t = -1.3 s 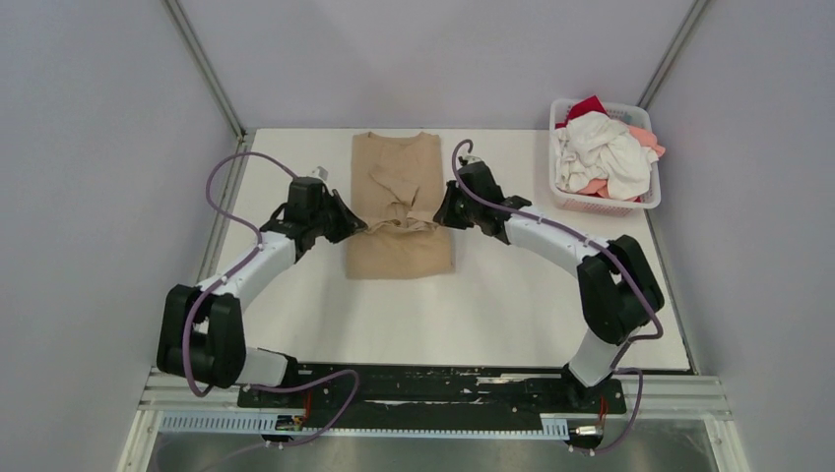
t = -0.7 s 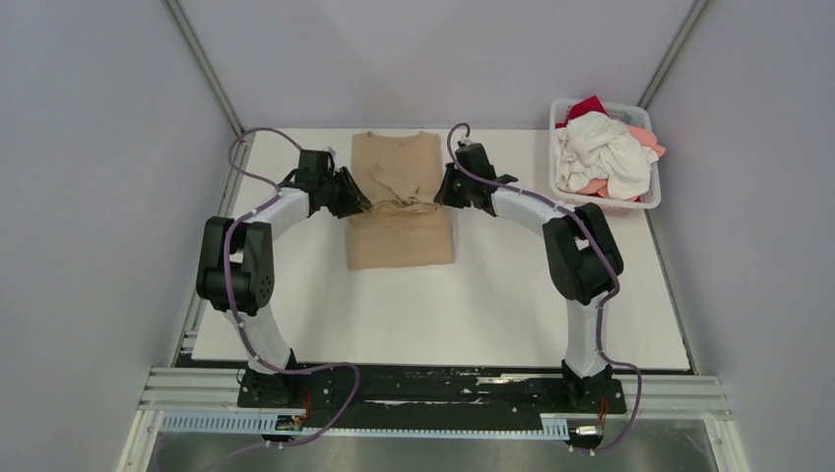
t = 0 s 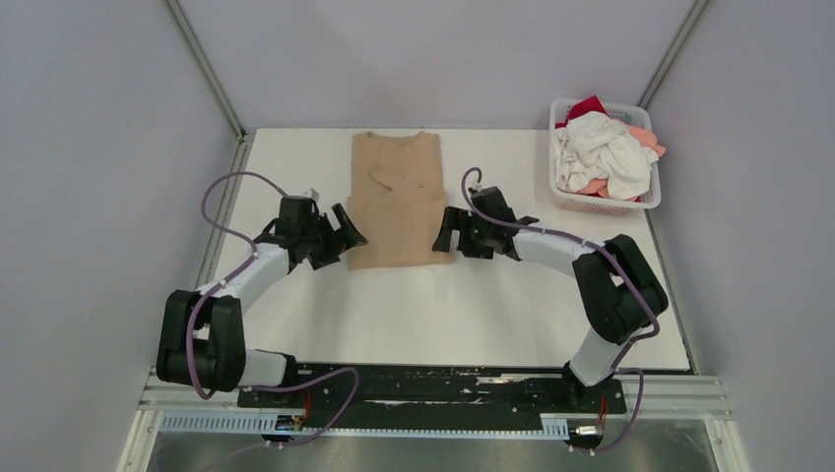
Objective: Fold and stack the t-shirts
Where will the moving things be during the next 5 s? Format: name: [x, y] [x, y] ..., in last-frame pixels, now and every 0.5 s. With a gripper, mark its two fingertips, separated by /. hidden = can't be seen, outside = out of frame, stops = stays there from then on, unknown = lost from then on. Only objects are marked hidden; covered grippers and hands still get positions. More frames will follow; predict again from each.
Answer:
tan t-shirt: [398, 201] [398, 201] [398, 201] [405, 250] [406, 263] [406, 262] [406, 253] [403, 242] stops
robot's left gripper: [339, 257]/[366, 240] [349, 268]/[364, 257] [363, 259]/[363, 259] [360, 298]/[360, 298] [348, 296]/[348, 296] [358, 234]/[358, 234] [365, 216]/[365, 216] [361, 211]/[374, 200] [363, 189]/[385, 174] [367, 207]/[390, 190] [360, 190]/[385, 175]
robot's right gripper: [435, 247]/[464, 252] [439, 257]/[453, 261] [442, 260]/[443, 260] [443, 317]/[444, 317] [451, 322]/[451, 322] [463, 250]/[463, 251] [459, 224]/[460, 225] [449, 206]/[463, 214] [427, 200]/[453, 208] [425, 198]/[450, 208] [418, 200]/[442, 205]

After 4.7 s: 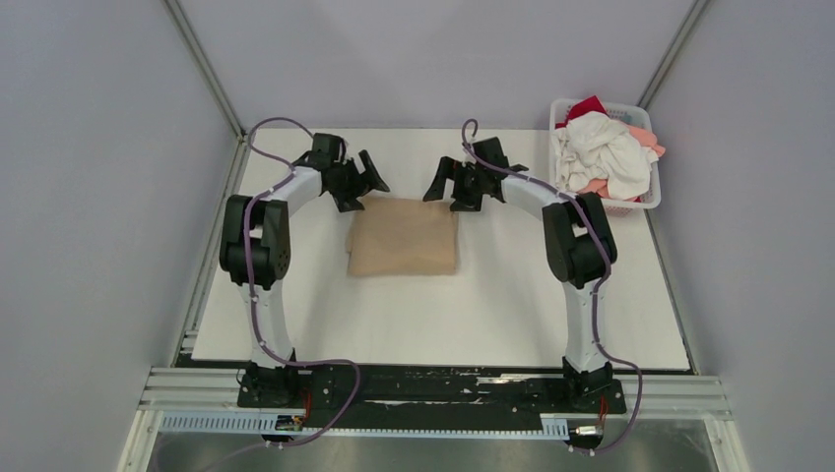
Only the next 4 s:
tan t-shirt: [403, 237] [403, 237] [408, 242] [410, 243] [412, 241] [369, 210] [314, 172] [293, 170] [292, 169]
robot's left gripper: [363, 205]/[387, 188] [378, 221]/[401, 207] [371, 267]/[393, 249] [344, 248]/[371, 232] [365, 244]/[376, 240] [346, 208]/[346, 208] [276, 172]/[276, 172] [249, 165]/[259, 162] [246, 160]/[277, 143]
robot's right gripper: [426, 197]/[452, 207] [393, 231]/[413, 234] [422, 260]/[443, 268] [457, 248]/[485, 252] [472, 253]/[505, 258] [485, 256]/[519, 262] [491, 258]/[525, 266] [498, 249]/[533, 259] [508, 245]/[543, 257]

